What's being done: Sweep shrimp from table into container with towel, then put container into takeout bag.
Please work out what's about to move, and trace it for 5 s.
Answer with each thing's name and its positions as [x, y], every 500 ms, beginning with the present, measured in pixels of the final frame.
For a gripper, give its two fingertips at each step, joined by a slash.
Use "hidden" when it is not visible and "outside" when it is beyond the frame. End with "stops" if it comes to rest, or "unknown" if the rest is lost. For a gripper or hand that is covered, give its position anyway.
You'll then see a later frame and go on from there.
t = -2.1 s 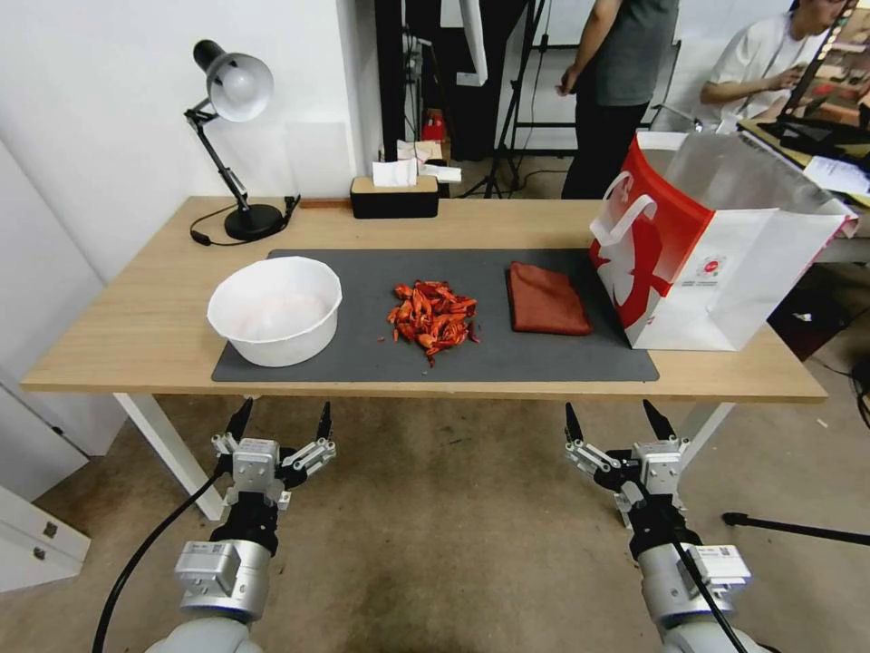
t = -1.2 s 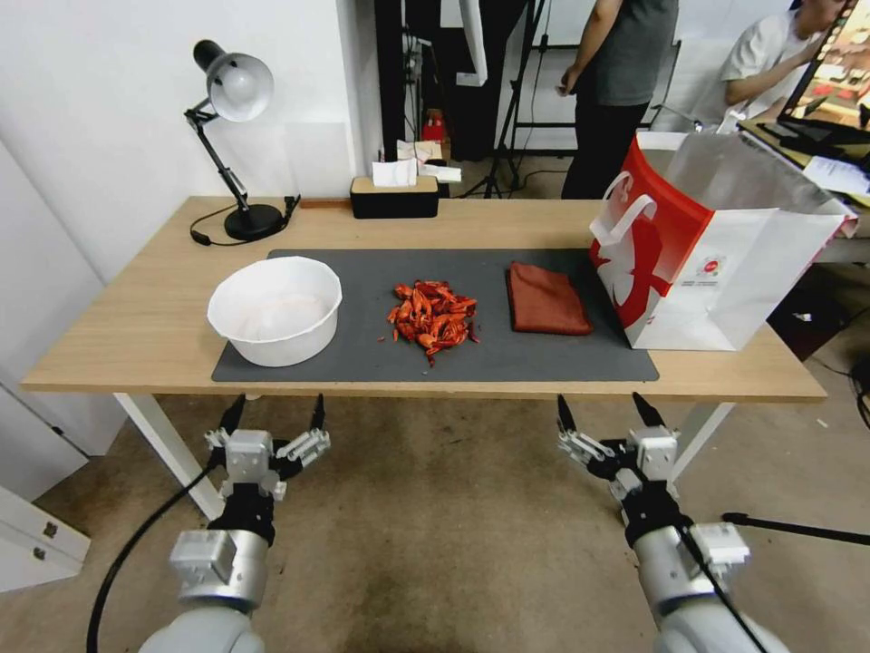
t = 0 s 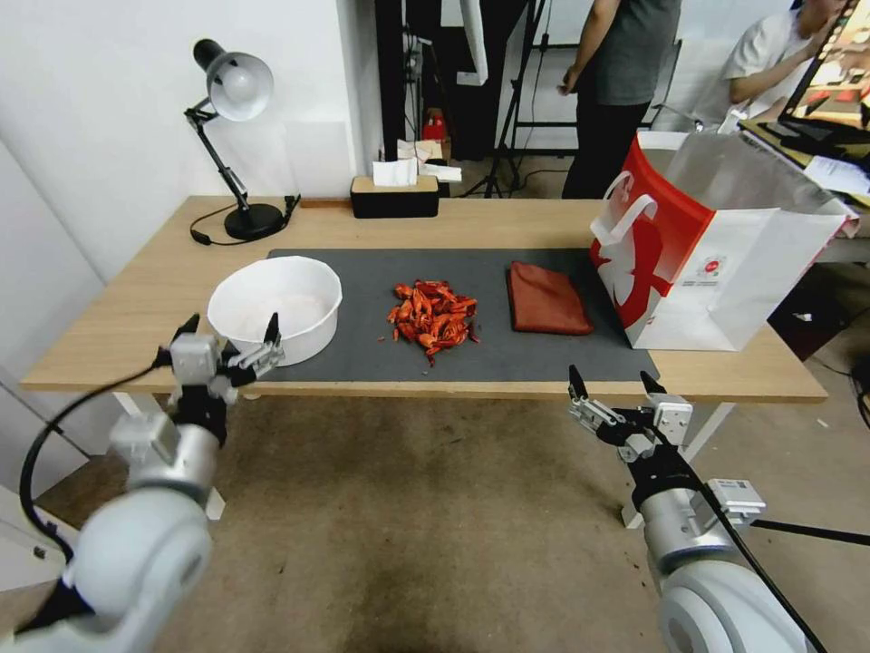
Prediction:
white plastic bowl: [275, 310] [275, 310] [275, 310] [275, 310] [275, 310] [275, 310] [275, 309] [273, 302] [257, 300] [242, 316] [252, 339]
robot's left gripper: [199, 317]/[274, 316] [206, 234]/[269, 259] [256, 284]/[264, 351] [226, 304]/[234, 365] [249, 303]/[249, 364] [264, 310]/[258, 369] [280, 325]/[273, 357] [271, 348]/[271, 349] [252, 346]/[252, 346] [229, 370]/[229, 370] [222, 401]/[222, 402]
robot's right gripper: [644, 374]/[574, 368] [636, 374]/[567, 371] [633, 376]/[565, 374] [627, 378]/[559, 377] [628, 383]/[559, 382] [632, 385]/[562, 382] [637, 386]/[567, 383] [637, 385]/[567, 382] [633, 386]/[564, 383] [634, 387]/[565, 384] [641, 393]/[571, 388]

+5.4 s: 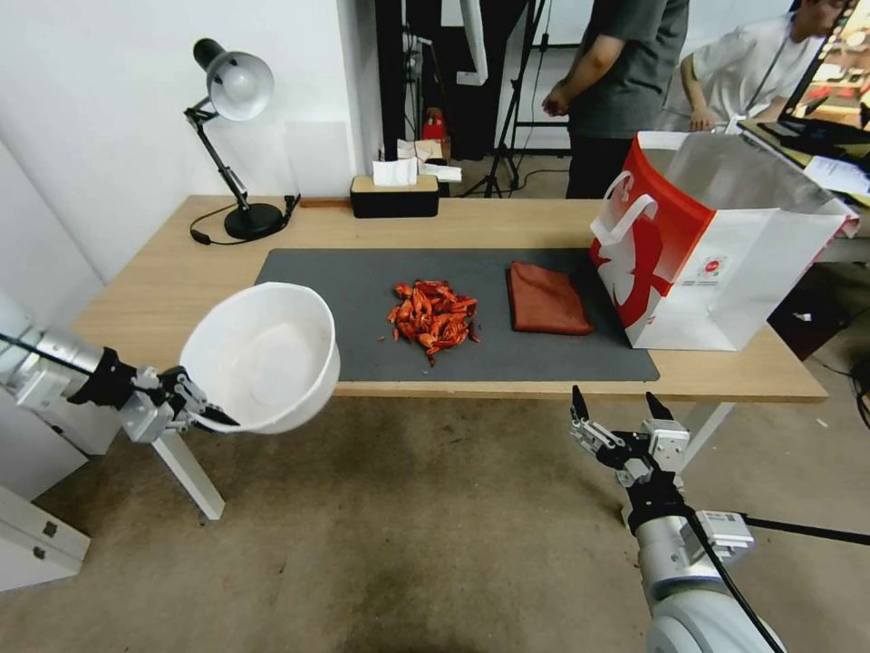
white plastic bowl: [260, 358] [300, 436] [331, 494] [330, 474] [344, 458] [370, 445] [385, 446] [390, 442] [391, 442] [387, 445] [383, 448]
robot's left gripper: [233, 425]/[233, 425] [275, 500]/[274, 500] [288, 549]/[288, 549] [290, 544]/[290, 544] [315, 508]/[315, 509] [335, 489]/[334, 490] [345, 486]/[344, 486] [352, 483]/[352, 483] [349, 484]/[349, 484] stops
robot's right gripper: [649, 395]/[577, 388] [653, 395]/[581, 388] [657, 394]/[584, 387] [642, 388]/[572, 383] [626, 386]/[562, 380] [596, 340]/[540, 335] [558, 277]/[504, 276] [566, 273]/[513, 276] [572, 298]/[522, 298] [561, 302]/[522, 301] [550, 298]/[534, 297]

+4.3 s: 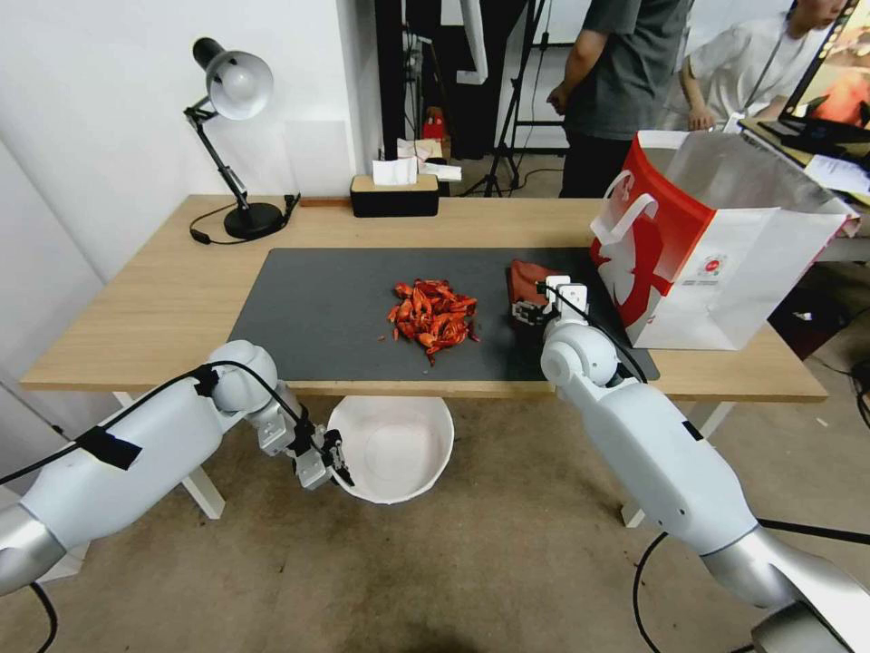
white plastic bowl: [389, 444] [385, 446] [381, 447] [381, 438] [390, 437] [390, 432] [394, 430] [401, 431] [407, 431] [411, 427] [412, 423]
reddish-brown towel: [546, 299] [544, 294] [538, 287] [505, 255] [474, 265] [474, 281] [475, 295] [474, 308] [473, 321] [471, 337] [467, 354]
pile of red shrimp: [432, 317] [432, 317] [432, 317] [432, 317] [432, 317] [432, 317] [430, 319] [428, 321] [424, 324] [418, 333] [412, 340]
robot's left gripper: [350, 483]/[349, 483] [344, 487]/[344, 488] [341, 486]/[340, 486] [342, 477]/[342, 477] [354, 480]/[354, 481] [353, 469]/[353, 470] [361, 478]/[361, 478] [366, 471]/[365, 472] [367, 468]/[367, 468] [368, 463]/[368, 463] [370, 458]/[370, 458]
robot's right gripper: [568, 300]/[521, 300] [555, 300]/[529, 299] [541, 294]/[537, 294] [517, 257]/[514, 257] [480, 267]/[478, 269] [488, 289]/[486, 291] [487, 299]/[484, 301] [482, 312]/[479, 314] [482, 329]/[480, 331] [478, 346]/[476, 348] [473, 369]/[471, 371]

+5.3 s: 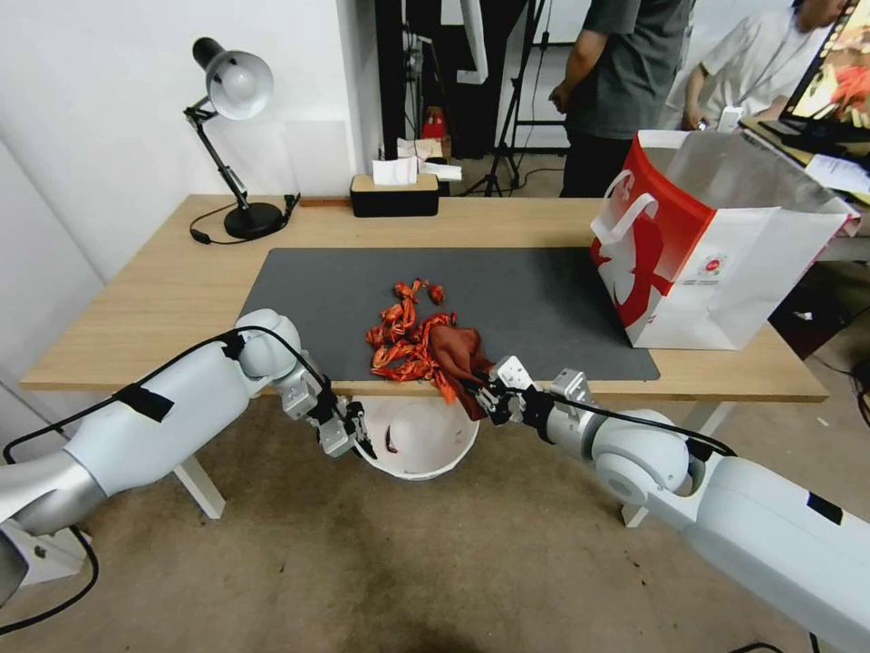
reddish-brown towel: [461, 363] [455, 371] [446, 382] [443, 393] [444, 394] [446, 380] [449, 316] [452, 252] [440, 267] [434, 293] [437, 316]
pile of red shrimp: [408, 343] [405, 344] [401, 351] [400, 357] [400, 359] [401, 363] stops
robot's right gripper: [466, 377]/[463, 380] [460, 385]/[458, 387] [454, 396]/[452, 398] [454, 405]/[451, 407] [453, 409]/[451, 412] [457, 392]/[455, 395] [458, 305]/[455, 307] [463, 251]/[461, 252] [446, 281]/[444, 282] [448, 306]/[446, 308] [449, 327]/[447, 329]

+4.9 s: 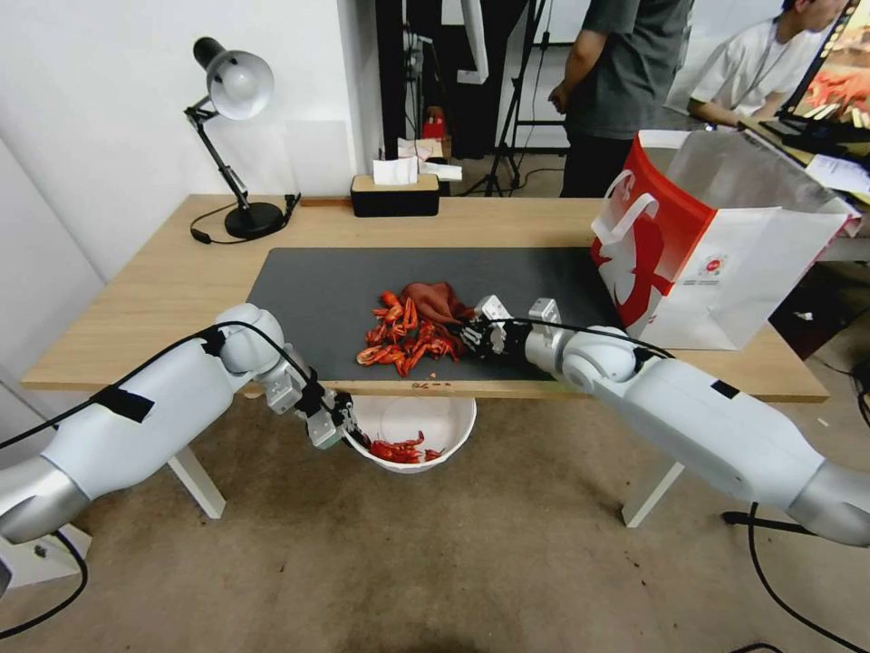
white plastic bowl: [409, 416] [406, 415] [403, 414] [401, 414] [399, 415] [396, 415] [391, 415] stops
reddish-brown towel: [439, 312] [428, 335] [426, 347] [425, 355] [424, 362] [421, 372] [411, 387] [401, 401] [393, 410] [388, 415] [384, 397]
pile of red shrimp: [404, 366] [394, 378] [392, 387] [390, 392] [387, 396] [385, 400] [384, 404] stops
robot's left gripper: [365, 446]/[364, 446] [360, 442]/[359, 442] [356, 437]/[355, 437] [354, 436]/[354, 436] [352, 436]/[352, 436] [348, 435]/[348, 436] [345, 434]/[345, 434] [344, 435]/[343, 435] stops
robot's right gripper: [449, 322]/[447, 324] [439, 351]/[437, 353] [435, 366]/[434, 368] [431, 371]/[429, 374] [434, 379]/[432, 381] [433, 385]/[431, 388] [426, 400]/[424, 403] [417, 415]/[416, 418] [410, 424]/[408, 427] [405, 426]/[403, 429] [403, 417]/[401, 420]

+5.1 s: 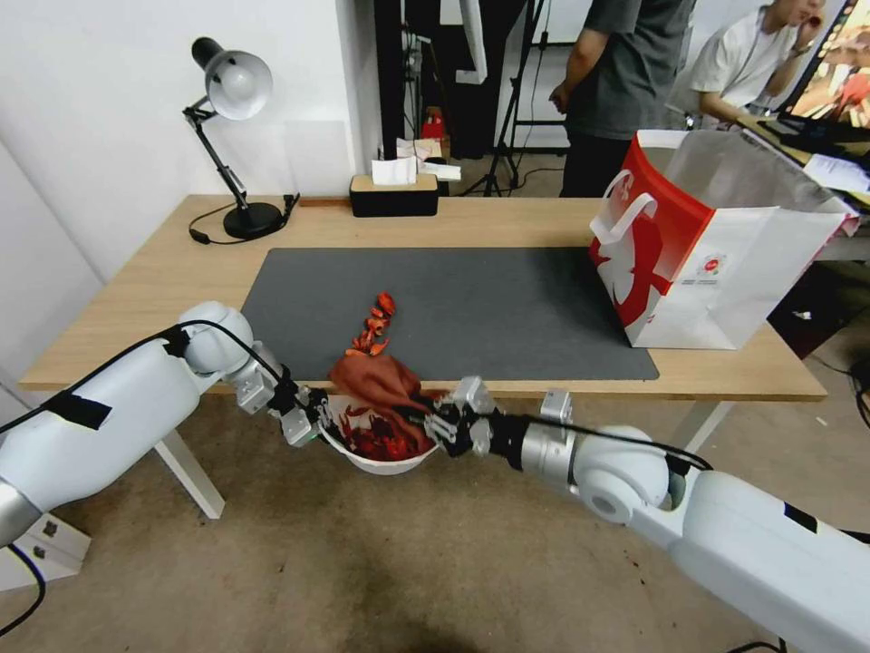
white plastic bowl: [386, 415] [383, 415] [371, 414] [367, 414] [348, 418] [350, 417] [349, 417] [345, 418] [338, 420] [336, 430] [336, 442]
reddish-brown towel: [383, 392] [394, 280] [411, 258] [391, 283] [370, 305] [357, 323] [347, 344] [338, 375] [348, 361] [420, 294] [517, 275]
pile of red shrimp: [381, 407] [379, 408] [370, 407] [366, 407] [356, 414] [353, 418] [349, 424] [344, 434] [340, 441] [339, 450] [339, 463]
robot's left gripper: [341, 441]/[341, 442] [337, 442]/[336, 442] [323, 438]/[323, 438] [318, 437]/[318, 437] [309, 457]/[309, 457] [313, 456]/[312, 456] [304, 450]/[304, 450] [303, 449]/[303, 450] [301, 456]/[301, 456] [297, 473]/[297, 473] [295, 487]/[295, 488]
robot's right gripper: [402, 404]/[400, 407] [408, 283]/[405, 284] [420, 267]/[418, 268] [408, 290]/[406, 292] [382, 312]/[381, 314] [374, 334]/[372, 336] [361, 355]/[359, 358] [354, 393]/[353, 396] [356, 405]/[355, 409] [445, 273]/[442, 274] [529, 281]/[513, 285]

